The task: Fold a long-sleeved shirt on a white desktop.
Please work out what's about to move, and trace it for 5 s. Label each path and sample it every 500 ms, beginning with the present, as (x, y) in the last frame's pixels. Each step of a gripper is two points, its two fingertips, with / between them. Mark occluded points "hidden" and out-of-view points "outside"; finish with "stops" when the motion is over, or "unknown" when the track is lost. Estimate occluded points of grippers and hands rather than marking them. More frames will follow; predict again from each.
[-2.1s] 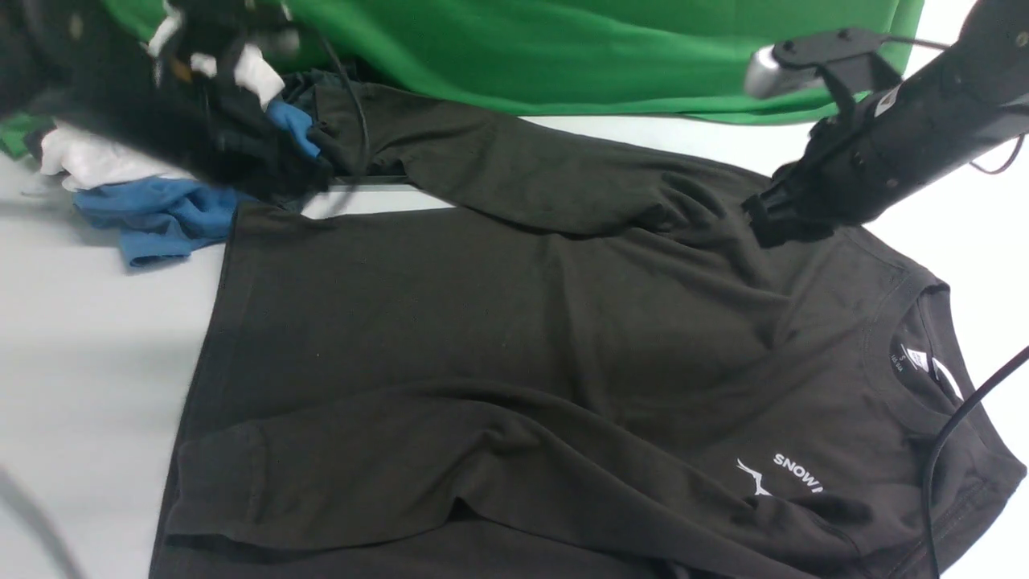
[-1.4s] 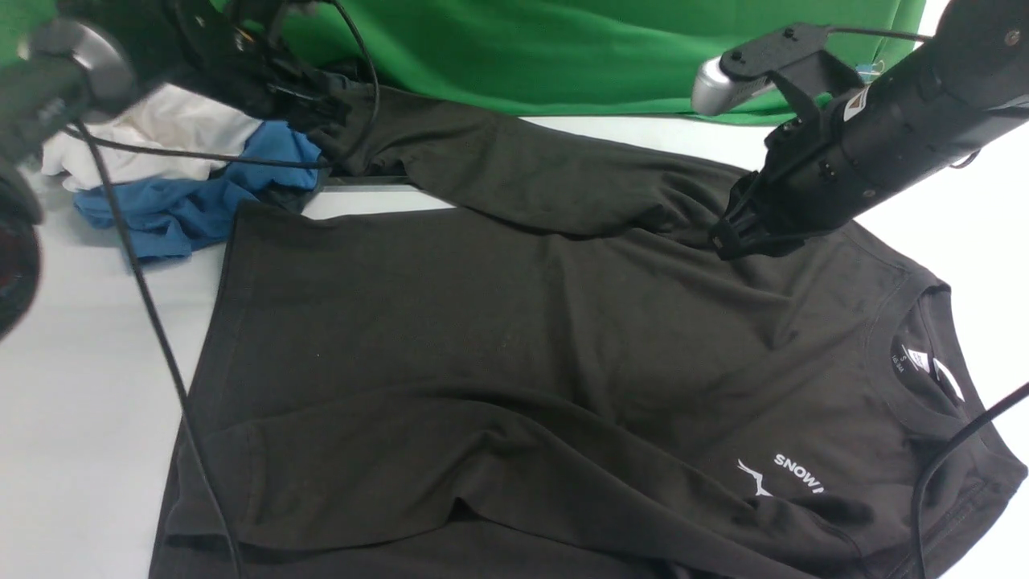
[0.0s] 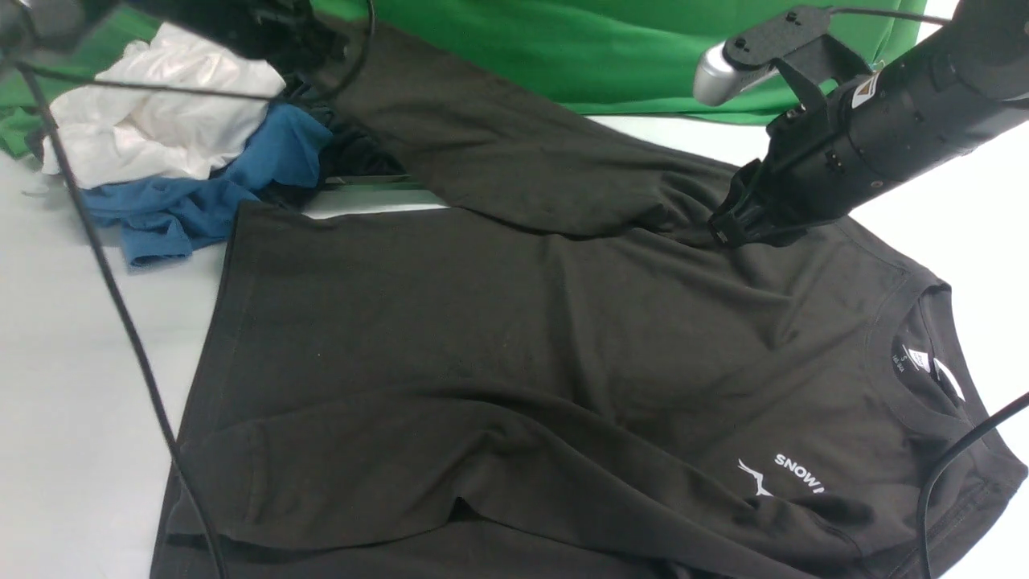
black long-sleeved shirt: (576, 370) (576, 368) (576, 363) (576, 363) (576, 363) (576, 365) (572, 378) (575, 387) stops
robot's left gripper: (313, 102)/(317, 103) (317, 89)/(321, 90) (311, 27)/(316, 28) (314, 26)/(318, 26) (315, 26)/(319, 26) (312, 33)/(316, 34) (272, 94)/(276, 95) (256, 265)/(260, 265) (224, 352)/(229, 353) (184, 358)/(223, 365) (295, 306)/(299, 309)
robot's right gripper: (742, 285)/(759, 273) (610, 269)/(630, 225) (570, 282)/(585, 237) (562, 300)/(576, 257) (568, 281)/(578, 254) (580, 275)/(582, 271) (603, 283)/(604, 278) (622, 323)/(622, 318) (629, 338)/(629, 330) (651, 360)/(654, 325) (802, 291)/(808, 279)

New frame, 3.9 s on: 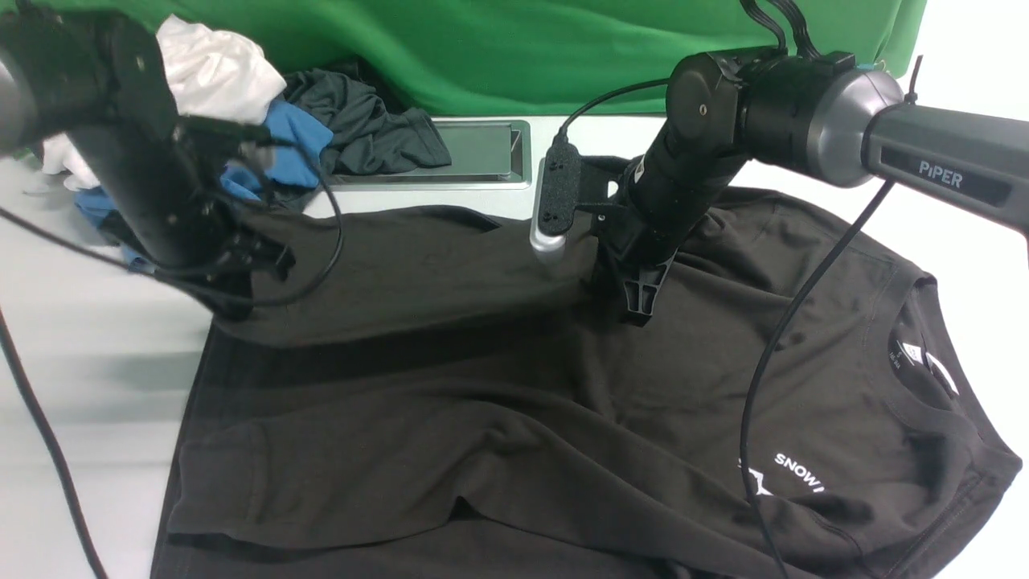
black long-sleeved shirt: (577, 394) (577, 394) (577, 394) (577, 394) (577, 394) (577, 394) (577, 394) (573, 399) (568, 406) (566, 417) (566, 423)
robot's left gripper: (232, 339)/(236, 340) (192, 357)/(216, 363) (266, 293)/(282, 300) outside outside outside outside outside outside outside outside
robot's right gripper: (629, 336)/(629, 330) (644, 372)/(647, 335) (759, 286)/(765, 273) (875, 371)/(884, 358) (876, 459)/(883, 440) (852, 425)/(861, 403) (876, 426)/(887, 399) outside outside outside outside

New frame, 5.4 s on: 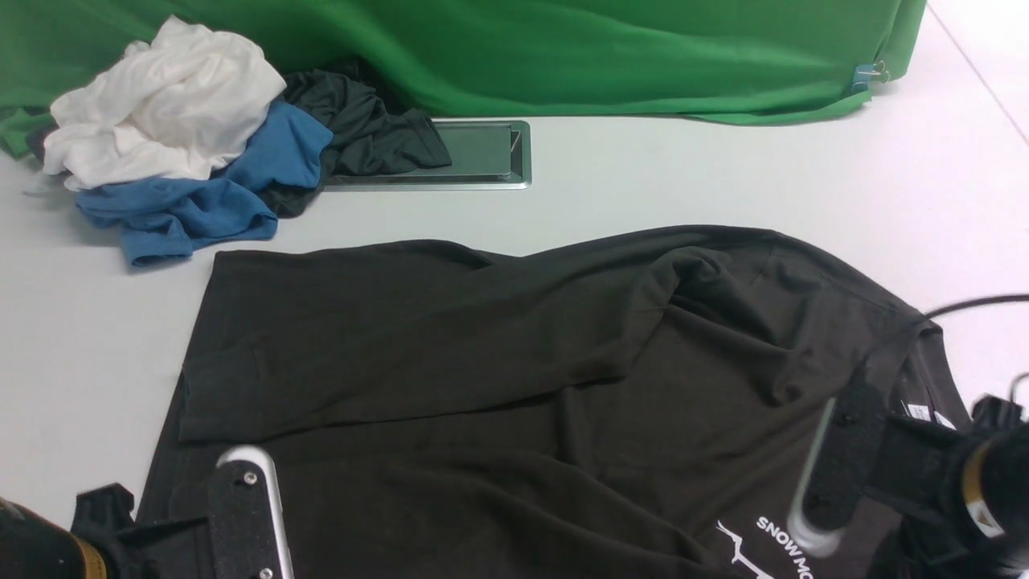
black long-sleeved shirt: (566, 423) (566, 423) (569, 420) (565, 415) (556, 409) (547, 403) (540, 381) (545, 354) (541, 335) (539, 326) (537, 324)
robot's left gripper: outside outside outside (226, 529)/(227, 533) (218, 459)/(220, 463) (231, 422)/(232, 426) (232, 356)/(234, 359) (258, 270)/(260, 273) (264, 259)/(266, 262) (286, 256)/(287, 259) (296, 199)/(313, 229)
robot's right gripper: outside outside (932, 524)/(934, 516) (895, 427)/(897, 420) (887, 398)/(889, 392) (885, 386)/(889, 380) (838, 304)/(841, 299) (829, 240)/(832, 235) (812, 253)/(815, 249) (797, 260)/(800, 255) (818, 239)/(854, 206)

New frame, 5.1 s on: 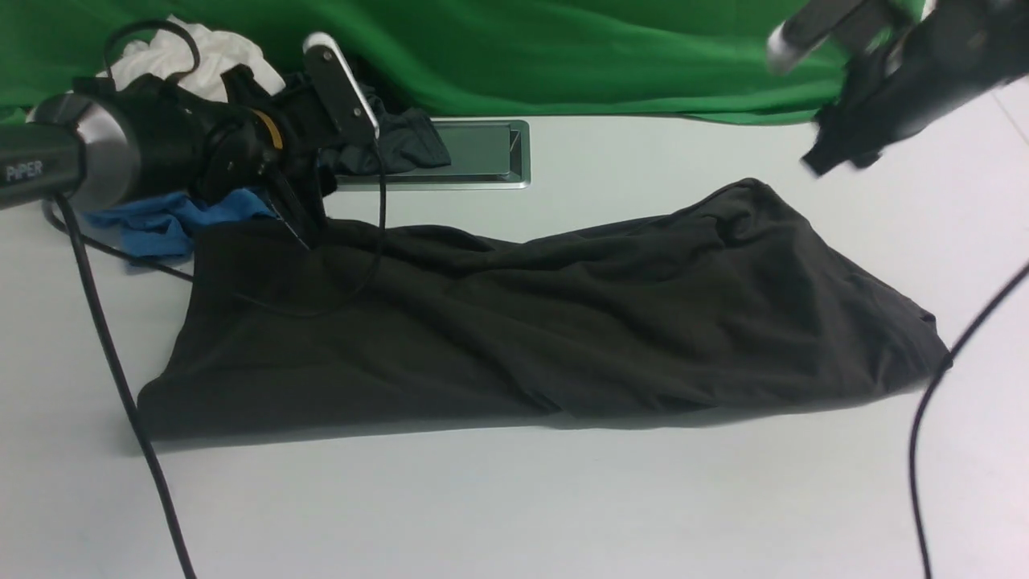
black long-sleeved shirt: (537, 323) (537, 323) (535, 321) (534, 320) (534, 320) (533, 321) (559, 329) (645, 336) (620, 304) (490, 309) (474, 325)
robot's left gripper: (297, 184)/(315, 219) (397, 294)/(399, 295) (418, 281)/(419, 281) (390, 172)/(392, 173) (440, 181)/(442, 182) (450, 271)/(452, 272) (447, 284)/(449, 285) (446, 287)/(448, 288) (328, 245)/(331, 247) (219, 253)/(222, 255) (218, 259)/(221, 261)
robot's right gripper: (842, 213)/(876, 182) (885, 226)/(899, 218) (885, 250)/(896, 243) (925, 268)/(979, 252) (882, 364)/(956, 358) (849, 375)/(902, 367) (958, 379)/(971, 377) outside (820, 112)/(832, 113) (471, 119)/(482, 118) (365, 205)/(391, 205)

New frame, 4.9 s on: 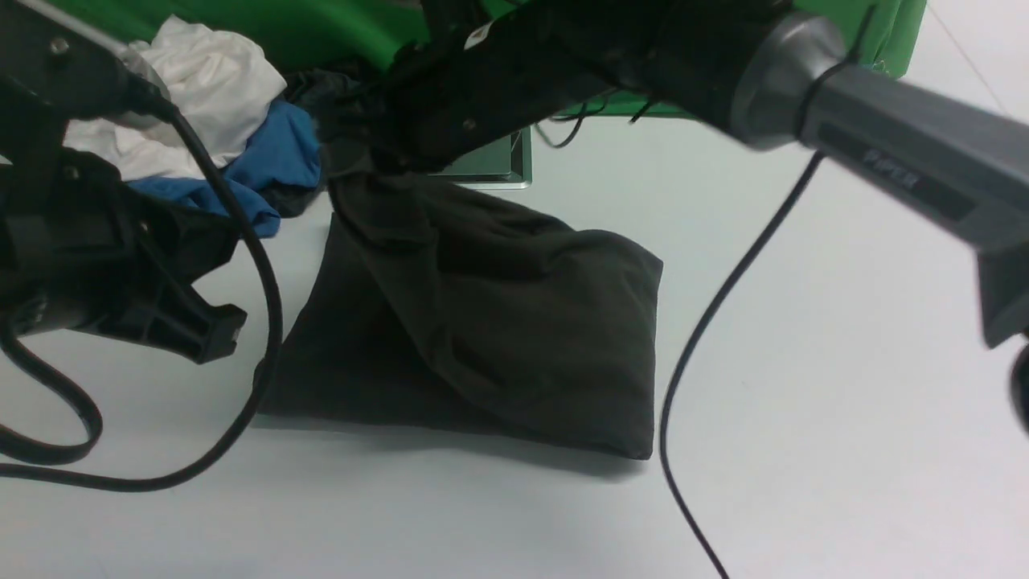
black long-sleeved shirt: (476, 323) (467, 330) (460, 336) stops
robot's left gripper: (217, 255)/(220, 257) (218, 262)/(221, 264) (384, 310)/(386, 311) (304, 397)/(306, 398) (263, 382)/(265, 382) (210, 238)/(213, 239) (153, 396)/(156, 398) (207, 518)/(210, 520) (212, 543)/(215, 545) stops
robot's right gripper: (377, 204)/(390, 204) (465, 173)/(505, 166) (658, 264)/(677, 257) (662, 316)/(677, 312) (679, 291)/(694, 287) (808, 220)/(815, 218) outside outside outside outside outside

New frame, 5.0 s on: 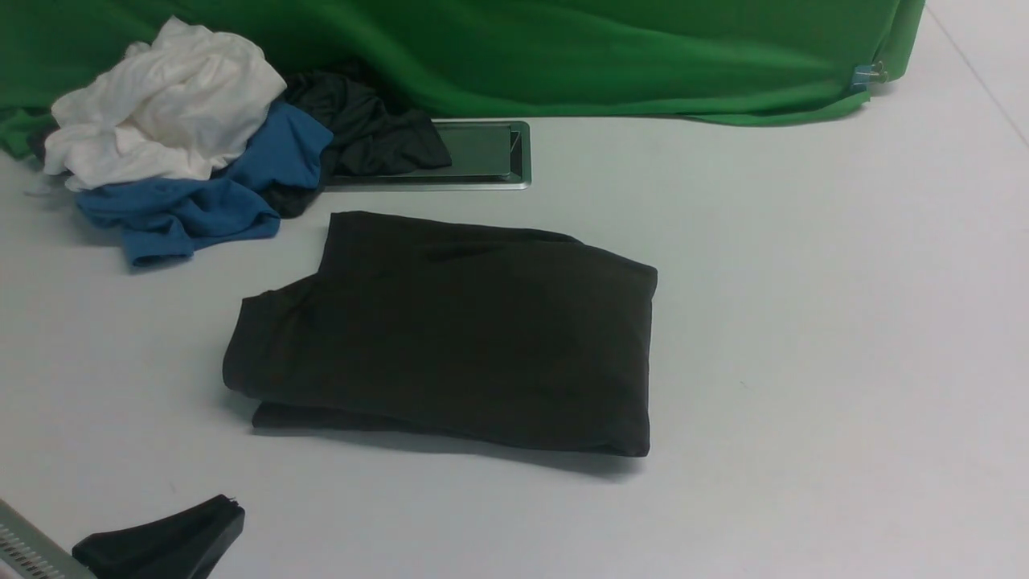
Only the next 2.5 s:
robot's left gripper: (210, 542)/(213, 544) (210, 542)/(213, 544) (68, 450)/(73, 451) (32, 515)/(36, 515) stops

